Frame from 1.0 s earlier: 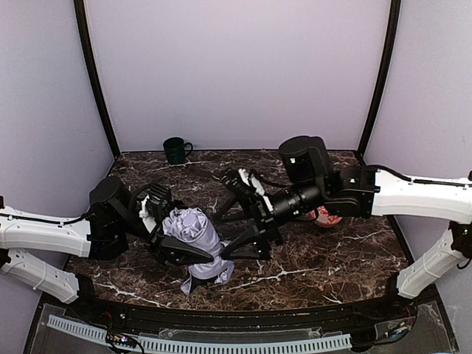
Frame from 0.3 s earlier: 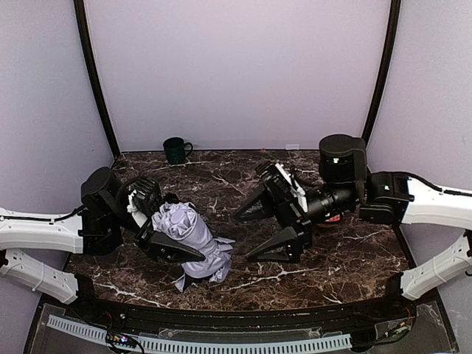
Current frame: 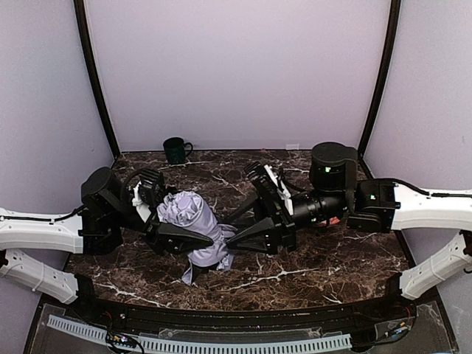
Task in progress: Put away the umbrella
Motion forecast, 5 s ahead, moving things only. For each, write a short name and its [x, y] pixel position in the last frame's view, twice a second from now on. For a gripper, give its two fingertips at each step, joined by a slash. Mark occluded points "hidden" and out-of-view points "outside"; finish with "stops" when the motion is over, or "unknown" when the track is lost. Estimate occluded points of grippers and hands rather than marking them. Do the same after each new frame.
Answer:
lavender folded umbrella: [198, 232] [201, 221] [198, 203] [189, 214] [179, 224] [176, 224] [214, 207] [241, 221] [236, 240] [232, 243] [230, 244]
robot's left gripper: [220, 220]/[211, 240] [221, 208]/[218, 226] [207, 181]/[214, 192] [200, 213]/[190, 231] [198, 223]/[183, 243] [198, 217]/[185, 237] [194, 163]/[206, 193] [185, 207]/[205, 219] [208, 234]/[224, 245] [213, 236]/[226, 246] [200, 207]/[215, 216]
robot's right gripper: [228, 245]/[223, 226] [218, 233]/[218, 223] [220, 249]/[220, 230] [234, 224]/[230, 198] [196, 261]/[187, 232] [185, 249]/[183, 227] [209, 227]/[215, 217] [245, 238]/[258, 235] [224, 233]/[255, 231] [243, 244]/[261, 243] [229, 238]/[249, 235]

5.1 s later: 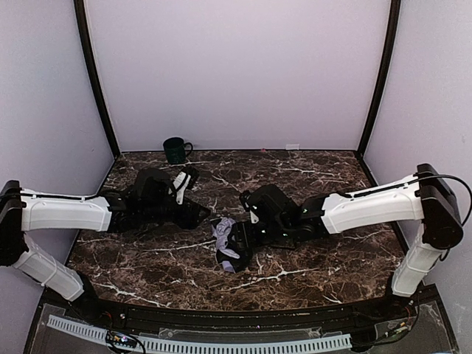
lavender folded umbrella: [230, 244] [232, 245] [233, 239] [223, 214] [207, 188] [199, 188] [198, 193] [200, 208] [209, 234] [218, 235] [225, 235]
robot's left gripper: [196, 206]/[210, 214] [182, 226]/[198, 231] [180, 226]/[196, 232] [182, 210]/[197, 224] [196, 205]/[206, 223] [205, 212]/[211, 229] [204, 213]/[208, 225] [199, 220]/[205, 229] [202, 255]/[214, 258] [207, 250]/[230, 253] [200, 221]/[222, 223]
robot's right gripper: [228, 239]/[249, 235] [213, 241]/[240, 231] [220, 238]/[235, 234] [208, 196]/[214, 195] [199, 183]/[201, 180] [190, 189]/[193, 184] [187, 191]/[191, 184] [208, 191]/[219, 180] [252, 179]/[277, 177] [254, 190]/[279, 185] [265, 187]/[292, 184]

